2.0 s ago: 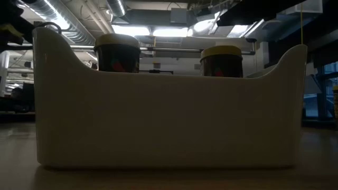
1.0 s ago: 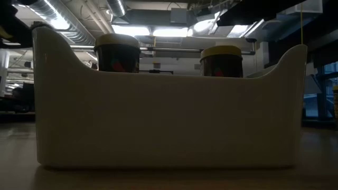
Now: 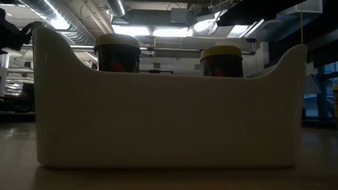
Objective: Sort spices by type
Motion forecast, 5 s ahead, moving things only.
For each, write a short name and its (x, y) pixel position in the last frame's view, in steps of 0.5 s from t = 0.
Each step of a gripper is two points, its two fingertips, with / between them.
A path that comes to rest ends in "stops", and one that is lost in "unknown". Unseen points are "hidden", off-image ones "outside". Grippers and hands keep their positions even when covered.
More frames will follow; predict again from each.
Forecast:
robot's right gripper: (219, 13)/(217, 18) (219, 13)/(217, 18) (219, 13)/(217, 18) (219, 14)/(216, 18) (220, 16)/(216, 16) (220, 17)/(215, 15) (217, 9)/(213, 7) outside stops

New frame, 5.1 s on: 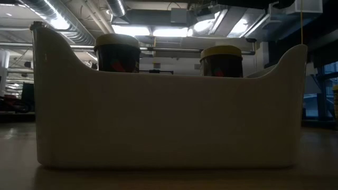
robot's left gripper: outside (50, 27)/(65, 18) (104, 22)/(117, 18) (142, 53)/(149, 51) (160, 39)/(164, 33) (153, 46)/(157, 41) (148, 54)/(153, 51) stops
robot's right gripper: outside outside outside (203, 15)/(207, 13) (199, 43)/(205, 38) (189, 58)/(193, 54) (184, 84)/(188, 79) (182, 90)/(185, 87) (180, 97)/(183, 92) (181, 98)/(183, 94) (181, 100)/(184, 96)

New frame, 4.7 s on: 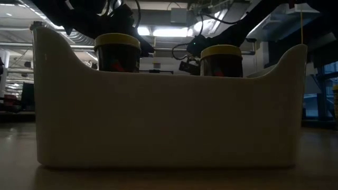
reddish-brown spice jar: hidden hidden hidden hidden (188, 73) (230, 41) (255, 21) hidden hidden hidden hidden
robot's left gripper: (148, 54)/(153, 51) (148, 54)/(153, 51) (148, 54)/(153, 51) (148, 54)/(153, 51) (148, 54)/(153, 51) (148, 54)/(153, 51) (148, 54)/(153, 51) (150, 48)/(155, 45) (153, 36)/(158, 35) (153, 32)/(158, 31) (153, 32)/(158, 31)
robot's right gripper: (180, 98)/(182, 94) (182, 105)/(184, 100) (181, 108)/(183, 104) (183, 107)/(184, 106) (189, 73)/(189, 73) (227, 30)/(227, 31) (285, 13)/(284, 14) outside outside outside outside

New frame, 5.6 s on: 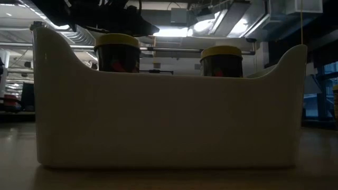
yellow-lidded jar with yellow text: (337, 107) (337, 107) (337, 107) (337, 107) (337, 107) (337, 107) (337, 107) (337, 105) hidden hidden (215, 44)
robot's left gripper: (153, 32)/(158, 30) (153, 31)/(158, 30) (153, 32)/(158, 30) (153, 32)/(158, 30) (153, 32)/(158, 30) (153, 32)/(158, 30) (153, 32)/(158, 30) (153, 32)/(158, 30) (153, 32)/(158, 30) (164, 33)/(167, 27) (183, 38)/(185, 35)
robot's right gripper: outside outside outside/(318, 6) (321, 44)/(332, 48) outside outside outside outside (328, 79)/(322, 78) (257, 49)/(256, 51) (229, 34)/(229, 39)

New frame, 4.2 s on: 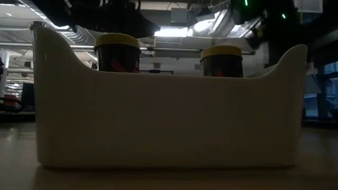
yellow-lidded jar with chili label: (118, 94) (118, 94) (118, 94) (118, 94) (118, 94) (118, 94) (119, 94) (120, 94) (125, 96) stops
yellow-lidded jar with yellow text: hidden hidden (215, 44) (212, 43) (209, 39) (197, 25) (182, 17) (181, 38) (180, 87) (177, 99) (178, 100)
robot's left gripper: (155, 32)/(159, 29) (174, 32)/(176, 27) (189, 41)/(189, 39) (194, 49)/(194, 48) (193, 46)/(194, 46) (161, 39)/(161, 37) (156, 43)/(156, 41) (151, 50)/(151, 48) stops
robot's right gripper: (298, 68)/(294, 67) (242, 41)/(241, 45) (225, 32)/(225, 38) (214, 25)/(215, 32) (205, 18)/(206, 25) outside/(201, 4) outside outside/(173, 13) (171, 53)/(169, 61) (167, 61)/(166, 68) (186, 8)/(180, 26)

